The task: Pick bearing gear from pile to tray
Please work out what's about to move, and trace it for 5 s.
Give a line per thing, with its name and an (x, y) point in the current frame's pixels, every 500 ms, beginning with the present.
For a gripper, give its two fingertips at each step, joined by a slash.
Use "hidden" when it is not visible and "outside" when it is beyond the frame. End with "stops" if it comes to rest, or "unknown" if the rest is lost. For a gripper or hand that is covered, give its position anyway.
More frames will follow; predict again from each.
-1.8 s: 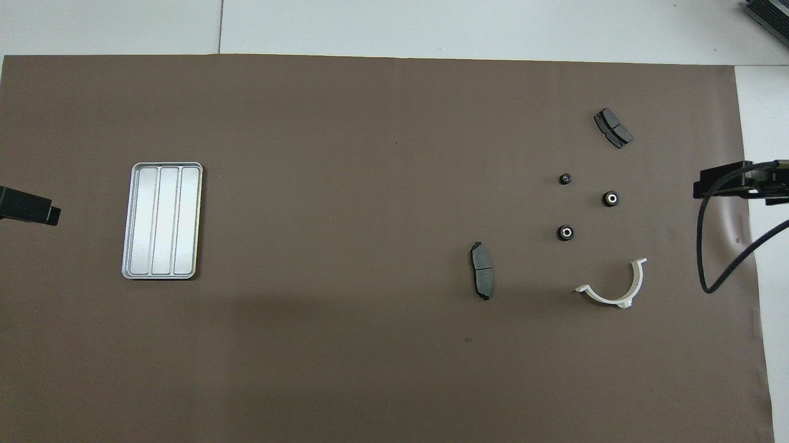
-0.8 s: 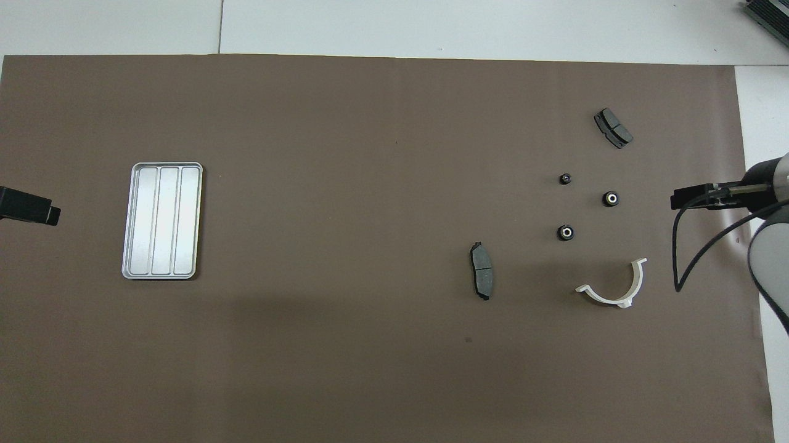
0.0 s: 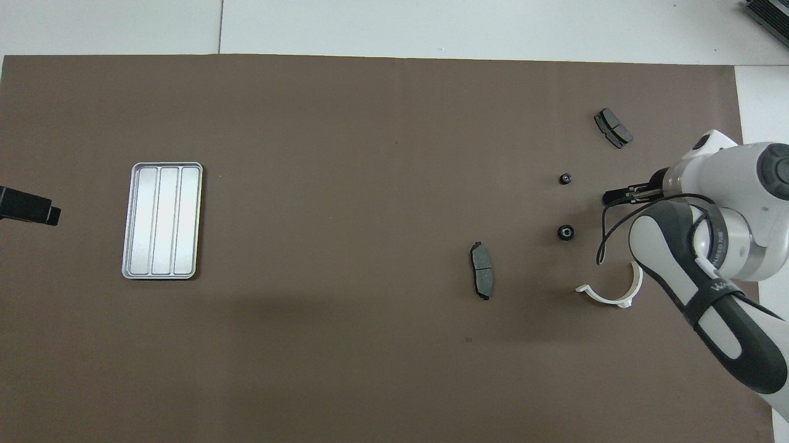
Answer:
black bearing gear with silver center: (610, 198) (610, 198) (610, 198) (610, 198) (610, 190) (559, 180) (440, 194) hidden hidden (370, 210) (370, 210)
robot's left gripper: (49, 215)/outside (49, 215)/outside (49, 215)/outside (49, 215)/outside (49, 215)/outside (49, 215)/outside (49, 215)/outside (43, 217)/outside (96, 206)/(28, 199) (204, 186)/(145, 180) (312, 183)/(262, 174)
robot's right gripper: (655, 191)/(611, 197) (642, 191)/(602, 197) (627, 195)/(601, 197) (620, 191)/(606, 192) (620, 186)/(605, 187) (569, 175)/(553, 172) (436, 191)/(420, 186) (385, 205)/(370, 200) (395, 208)/(363, 196) (509, 168)/(463, 153) (582, 198)/(536, 202)

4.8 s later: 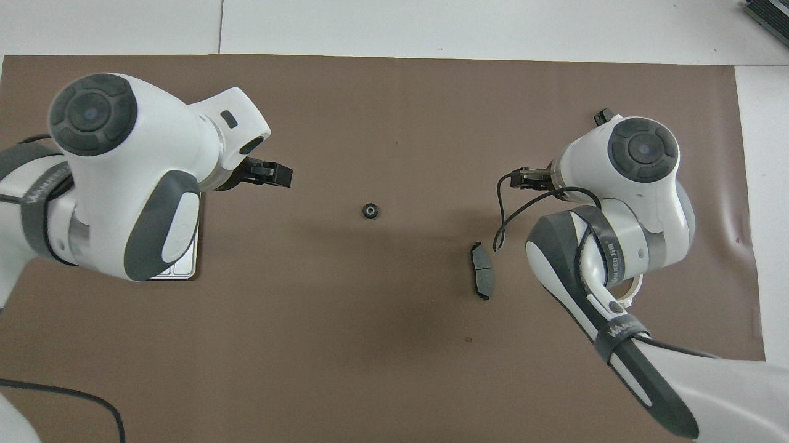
black bearing gear with silver center: (370, 210) (370, 210) (370, 210) (370, 210) hidden hidden hidden (256, 193) (203, 208) (163, 229) (152, 243)
black bearing gear with silver center: hidden hidden (566, 233) (566, 233) (566, 230) (568, 216) (558, 187) (463, 181) hidden hidden (374, 199)
robot's left gripper: (283, 177)/(230, 169) (351, 189)/(305, 183) (383, 200)/(341, 195) (383, 203)/(342, 198) (388, 209)/(351, 203) (381, 209)/(357, 205) (372, 201)/(356, 198) (311, 189)/(293, 187) (201, 203)/(183, 201) (170, 225)/(152, 224) (158, 238)/(141, 238)
robot's right gripper: (574, 187)/(526, 185) (586, 216)/(545, 226) (586, 227)/(553, 236) (582, 230)/(556, 237) (575, 230)/(560, 234) (578, 216)/(562, 217) (569, 190)/(552, 189) (476, 184)/(459, 180) (391, 194)/(375, 189) (391, 200)/(361, 192) (490, 158)/(446, 145)

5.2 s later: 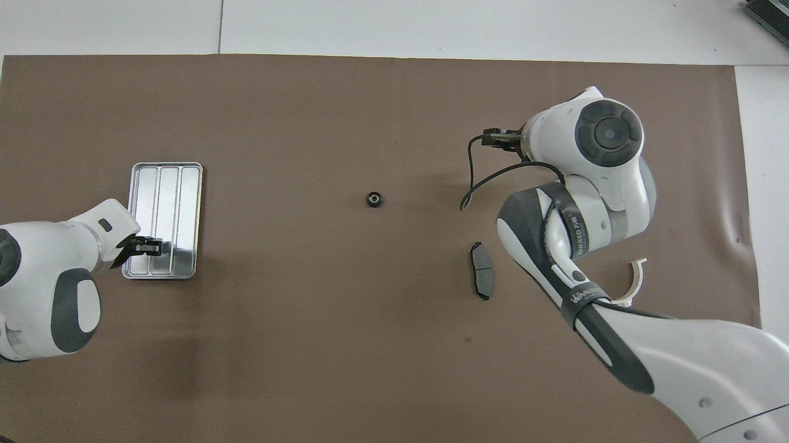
black bearing gear with silver center: (374, 199) (374, 199) (374, 199) (374, 199) (374, 199) hidden hidden hidden hidden hidden (183, 182)
smaller black bearing gear: hidden (565, 178) (565, 178) (565, 178) (565, 178) (565, 178) (566, 177) (568, 173) (546, 164) (465, 170) (391, 193)
robot's left gripper: (155, 241)/(138, 239) (173, 223)/(127, 216) (236, 185)/(187, 172) (326, 182)/(280, 166) (382, 186)/(342, 168) (388, 193)/(350, 175) (388, 201)/(352, 183) (387, 200)/(364, 189) (363, 183)/(348, 176) (271, 165)/(254, 161) (183, 179)/(166, 178)
robot's right gripper: (541, 148)/(495, 141) (601, 165)/(559, 173) (588, 175)/(555, 182) (579, 171)/(557, 176) (578, 172)/(556, 177) (572, 174)/(561, 176) (572, 174)/(562, 176) (580, 167)/(569, 168) (559, 161)/(547, 161) (461, 159)/(450, 157) (393, 188)/(383, 185)

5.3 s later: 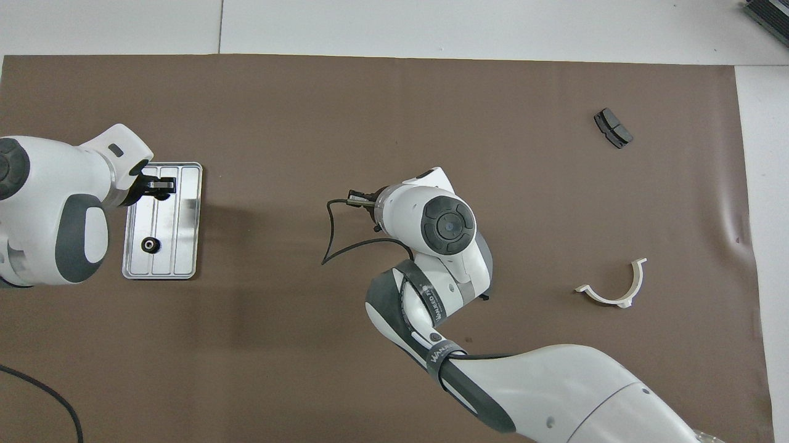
black bearing gear with silver center: (162, 193) (167, 198) (172, 204) (175, 207) hidden (175, 207) (175, 207) (175, 207) (175, 207) hidden hidden
smaller black bearing gear: (372, 210) (373, 210) (374, 210) (375, 210) (375, 210) (375, 210) (375, 210) hidden hidden hidden (197, 208)
robot's left gripper: (170, 186)/(152, 186) (176, 198)/(158, 198) (204, 176)/(158, 173) (294, 165)/(247, 153) (358, 185)/(317, 168) (382, 200)/(344, 182) (385, 208)/(348, 190) (392, 214)/(356, 197) (378, 202)/(368, 198) (323, 181)/(312, 178) (226, 190)/(214, 187)
robot's right gripper: (377, 201)/(367, 199) (397, 202)/(360, 193) (482, 159)/(440, 143) (587, 170)/(539, 157) (677, 177)/(623, 162) (751, 199)/(687, 187) (782, 215)/(715, 204) (787, 219)/(720, 208) (779, 218)/(710, 209) stops

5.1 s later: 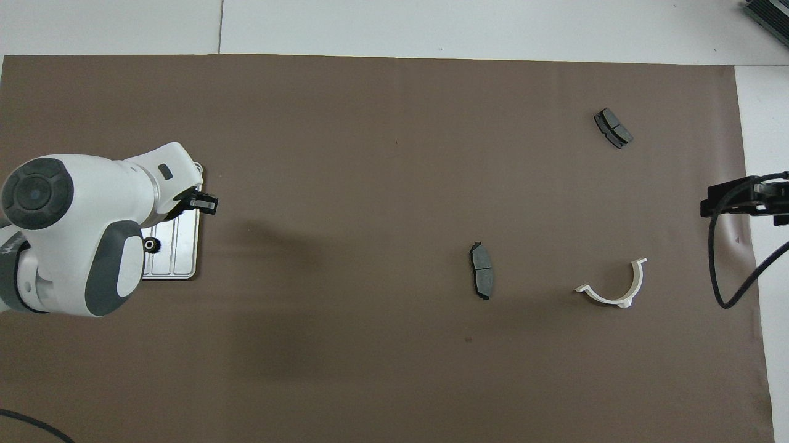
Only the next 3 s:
smaller black bearing gear: (197, 208) (185, 236) (176, 247) stops
robot's left gripper: (206, 196)/(194, 194) (189, 223)/(177, 221) (177, 237)/(166, 236) (188, 242)/(153, 235) (166, 213)/(116, 203) (121, 186)/(61, 173) (101, 213)/(37, 200)

